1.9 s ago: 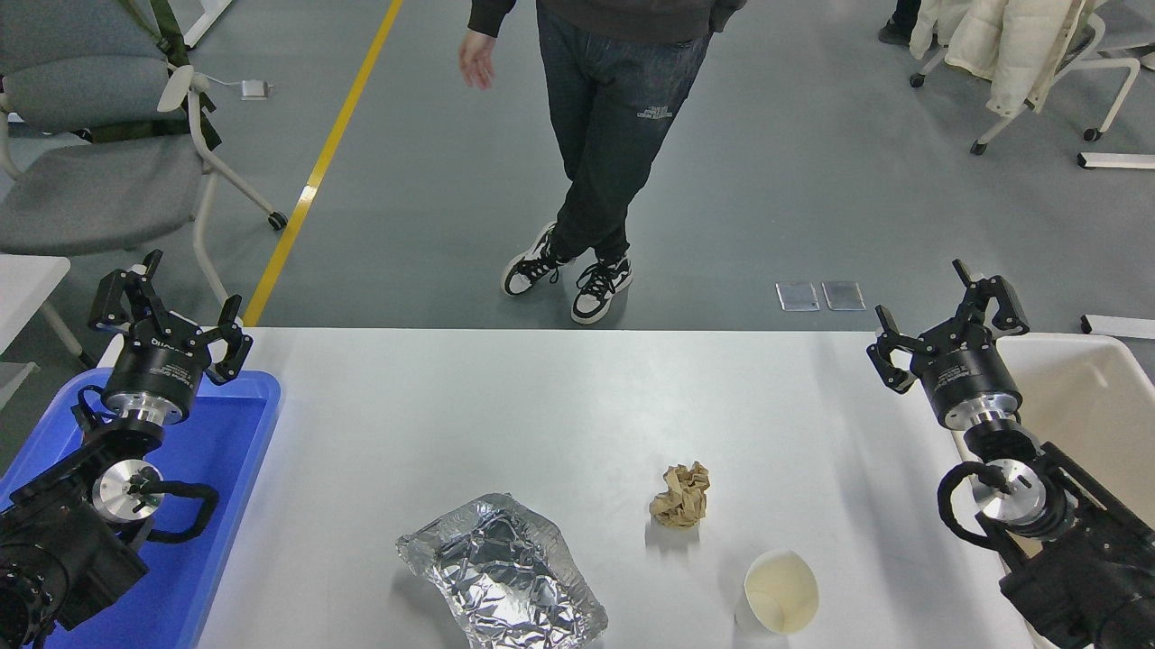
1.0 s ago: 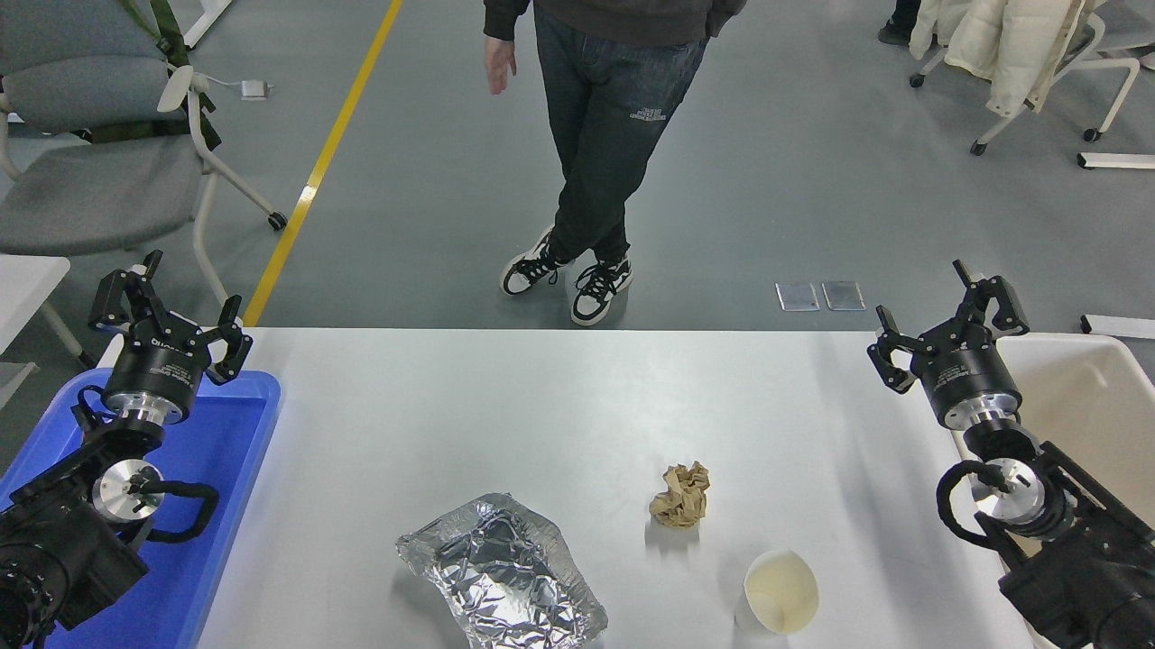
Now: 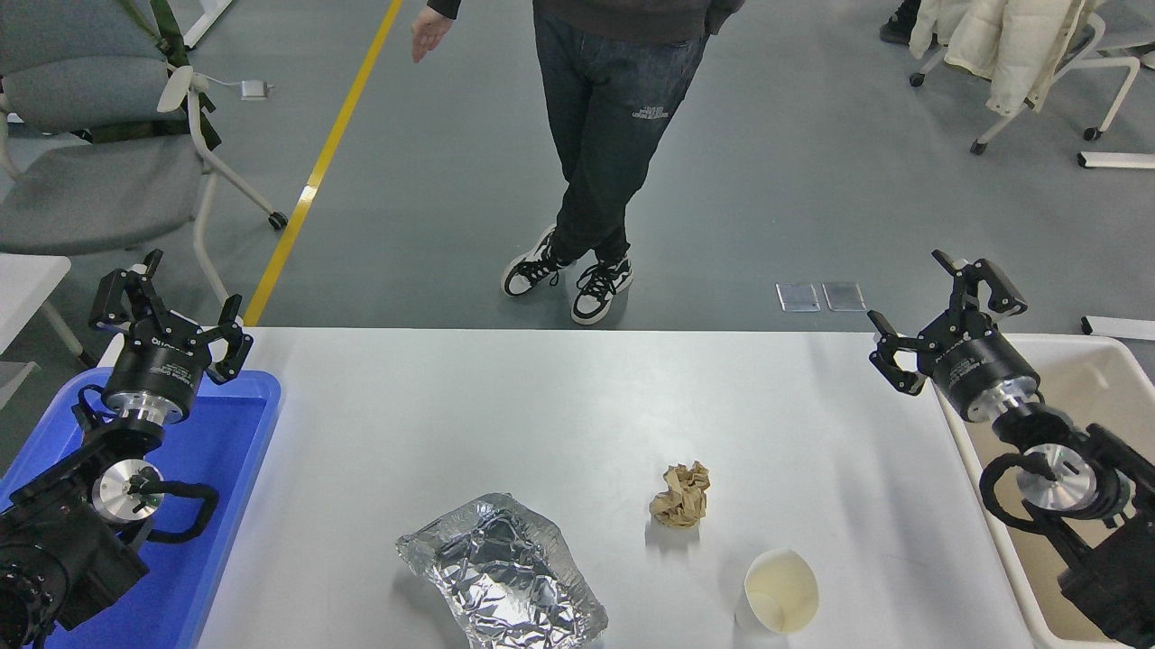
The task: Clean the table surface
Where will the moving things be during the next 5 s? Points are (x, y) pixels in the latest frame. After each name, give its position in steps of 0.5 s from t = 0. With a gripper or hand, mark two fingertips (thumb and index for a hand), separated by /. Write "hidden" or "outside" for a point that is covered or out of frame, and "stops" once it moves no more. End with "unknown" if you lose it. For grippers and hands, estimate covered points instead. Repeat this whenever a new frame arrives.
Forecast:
white paper cup: (778, 595) (778, 595) (778, 595) (778, 595) (778, 595) (778, 595) (778, 595) (778, 595) (778, 595) (781, 593) (801, 519)
left hand: (433, 47)/(415, 61) (520, 80)/(516, 101) (474, 77)/(467, 96) (491, 79)/(492, 97) (514, 82)/(511, 97) (523, 79)/(518, 94) (531, 85)/(528, 100) (534, 89)/(533, 104) stops
robot's right gripper: (938, 248)/(877, 303) (887, 234)/(850, 308) (791, 300)/(807, 370) (734, 421)/(790, 442) (773, 521)/(835, 507) (796, 547)/(857, 525) (788, 583)/(849, 563) (767, 595)/(828, 579) (783, 592)/(783, 592) (786, 585)/(786, 585) (799, 523)/(799, 523)

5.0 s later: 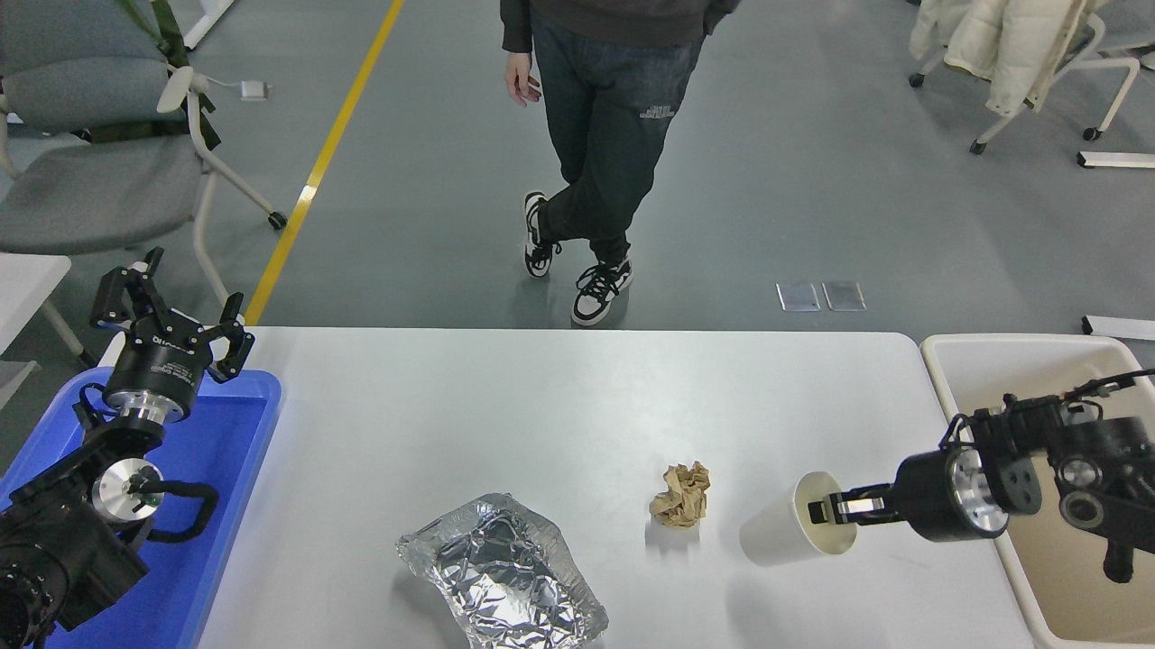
white paper cup: (799, 521) (853, 407) (940, 319) (1047, 269) (1117, 286) (1153, 333) (1141, 401) (1118, 452) (1075, 483) (1014, 517) hidden
robot's right gripper: (798, 525)/(798, 525) (859, 403)/(859, 403) (947, 316)/(947, 316) (1051, 269)/(1051, 269) outside outside outside (1146, 473)/(1146, 473) (1127, 458)/(1129, 525) (1127, 453)/(1129, 520) outside/(1141, 495)

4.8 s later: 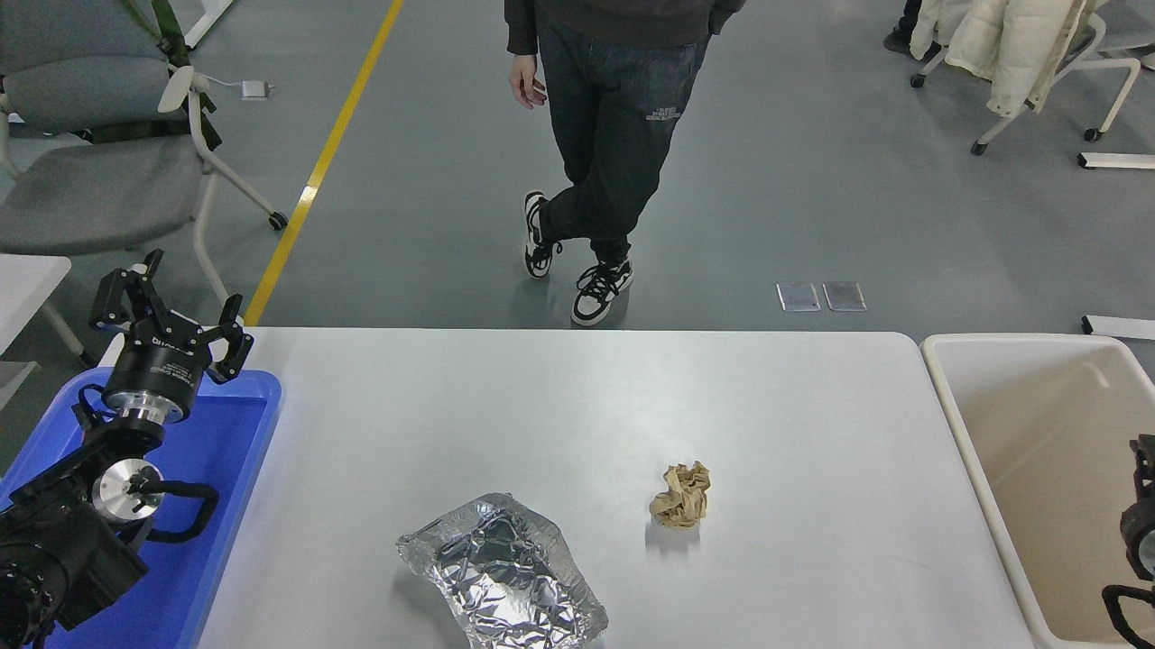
left hand: (545, 90)/(543, 105) (545, 90)/(543, 104) (545, 89)/(543, 103) (519, 57)/(502, 76) outside outside outside outside outside (501, 10)/(489, 17) (467, 38)/(447, 44)
right hand: outside outside outside outside (729, 5)/(736, 16) outside outside (858, 17)/(872, 32) (929, 7)/(942, 21) (800, 6)/(811, 18) (710, 66)/(726, 81)
robot's right gripper: (1137, 443)/(1133, 510) outside/(1136, 451) outside/(1096, 353) (1046, 287)/(973, 335) (962, 286)/(895, 330) (937, 263)/(879, 315) (800, 229)/(783, 298) (642, 333)/(674, 386) (519, 473)/(584, 471) (496, 575)/(559, 542) (509, 590)/(571, 561)

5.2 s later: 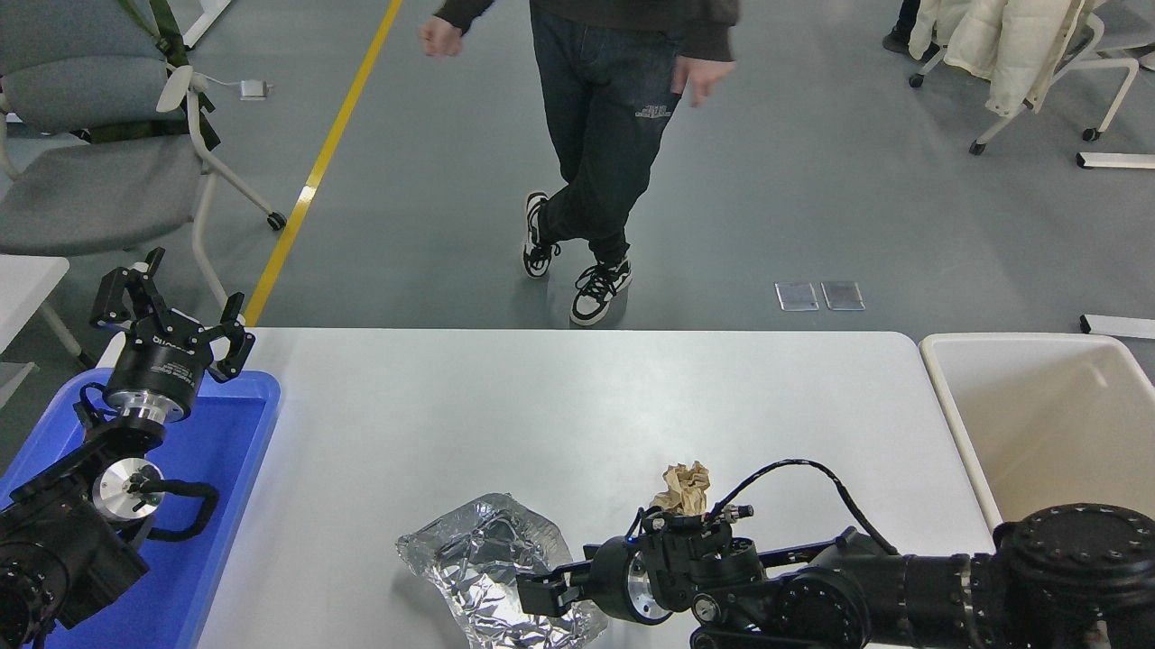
aluminium foil tray: (503, 577) (494, 581) (489, 572) (513, 511) (551, 419) (623, 344) (731, 296) (891, 272) (1055, 263) (1146, 304) (1153, 413)
left hand: (455, 49)/(431, 54) (520, 32)/(514, 41) (510, 53)/(501, 62) (518, 52)/(508, 60) (545, 33)/(538, 41) (625, 72)/(615, 80) (666, 106)/(654, 115) (579, 101)/(568, 110) (538, 94)/(528, 103) (593, 92)/(581, 101) (557, 59)/(550, 66)
right hand: (677, 88)/(695, 105) (827, 38)/(839, 51) (714, 82)/(721, 95) (711, 92)/(715, 103) (747, 85)/(751, 94) (798, 108)/(806, 117) (845, 115)/(854, 127) (844, 101)/(853, 114) (851, 88)/(860, 98) (898, 84)/(905, 95) (810, 97)/(817, 106)
robot's right gripper: (512, 590)/(573, 563) (529, 581)/(529, 581) (534, 564)/(534, 564) (549, 521)/(549, 521) (596, 412)/(596, 412) (669, 351)/(669, 351) (768, 307)/(768, 307) (950, 288)/(950, 288) (1107, 296)/(1107, 296) outside outside

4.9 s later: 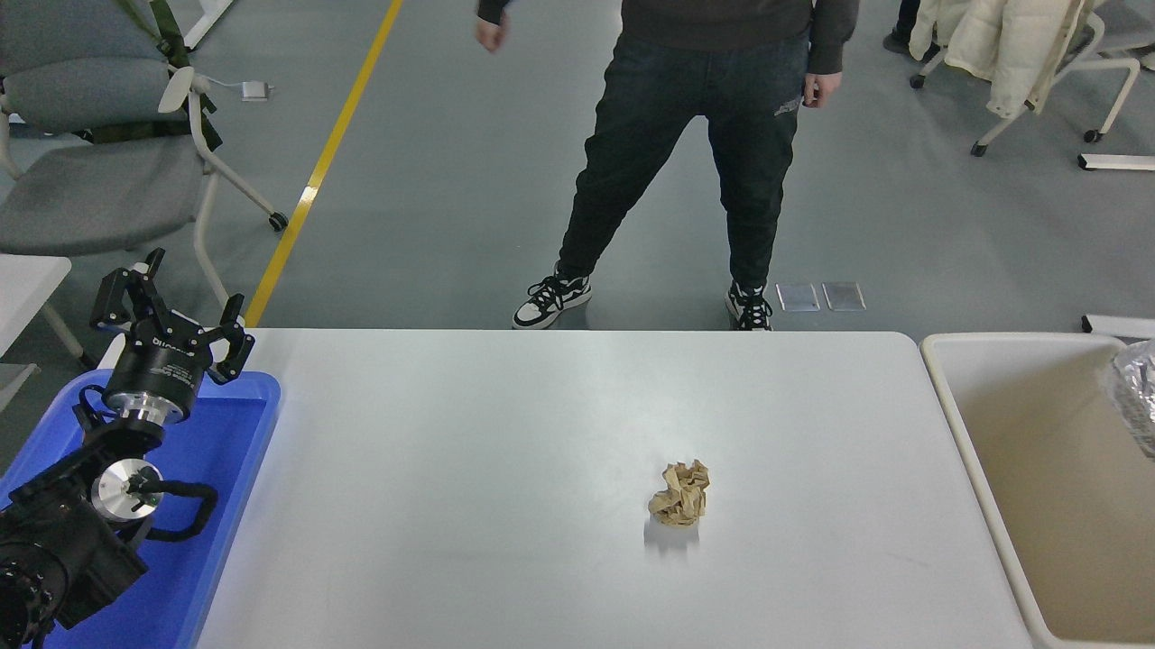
aluminium foil tray: (1153, 404) (1128, 451) (1107, 477) hidden hidden hidden hidden hidden hidden hidden hidden
left hand: (500, 43)/(491, 52) (601, 78)/(594, 85) (602, 92)/(593, 99) (600, 101)/(591, 107) (582, 108)/(573, 114) (591, 126)/(580, 134) (622, 142)/(611, 151) stops
right hand: (807, 97)/(814, 106) (802, 103)/(807, 112) (806, 108)/(812, 116) (793, 114)/(794, 122) (778, 119)/(778, 128) (790, 121)/(798, 128) outside outside outside outside outside
robot's right gripper: outside outside (1150, 523)/(1150, 523) (1143, 492)/outside (1148, 486)/outside outside/(1146, 509) outside/(1091, 406) (1028, 305)/(952, 349) (966, 285)/(897, 328) (908, 263)/(854, 317) (753, 277)/(754, 340)

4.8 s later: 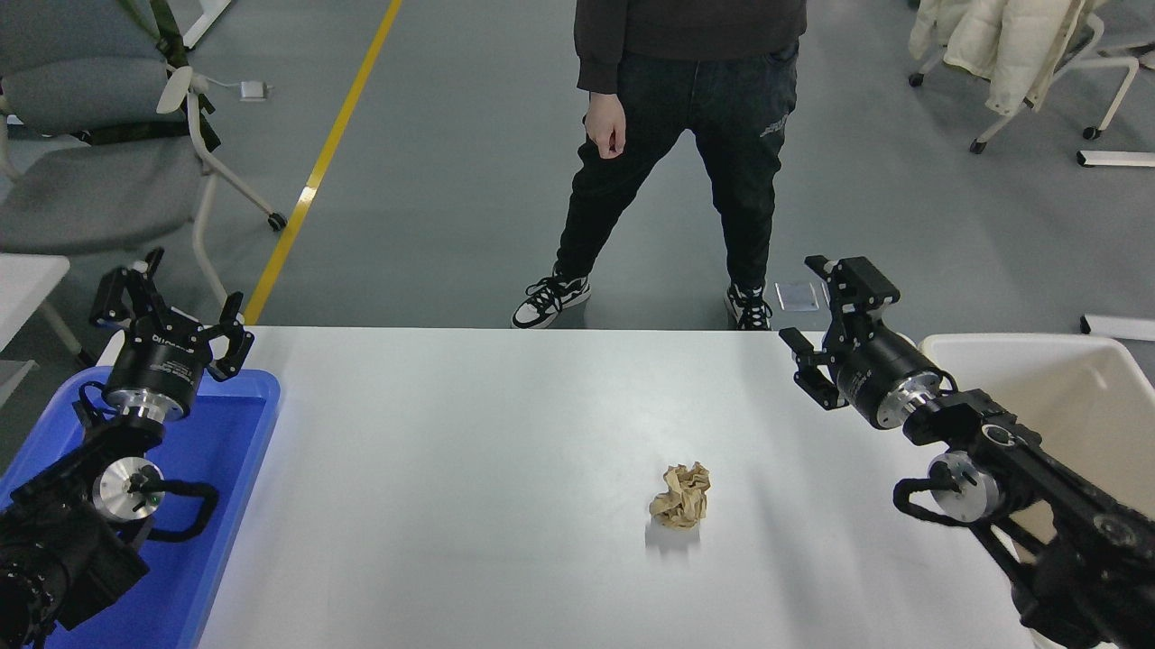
crumpled brown paper: (680, 496) (680, 496) (680, 496) (680, 496) (680, 496) (682, 493) (680, 489) (680, 486) (677, 474) (677, 455) (701, 378)
robot's right gripper: (822, 253)/(793, 318) (672, 366)/(712, 399) (615, 468)/(670, 443) (620, 500)/(669, 460) (630, 502)/(680, 463) (639, 520)/(689, 482) (650, 512)/(700, 478) (646, 515)/(681, 491) (661, 489)/(661, 489) (662, 458)/(662, 458) (682, 386)/(682, 386)

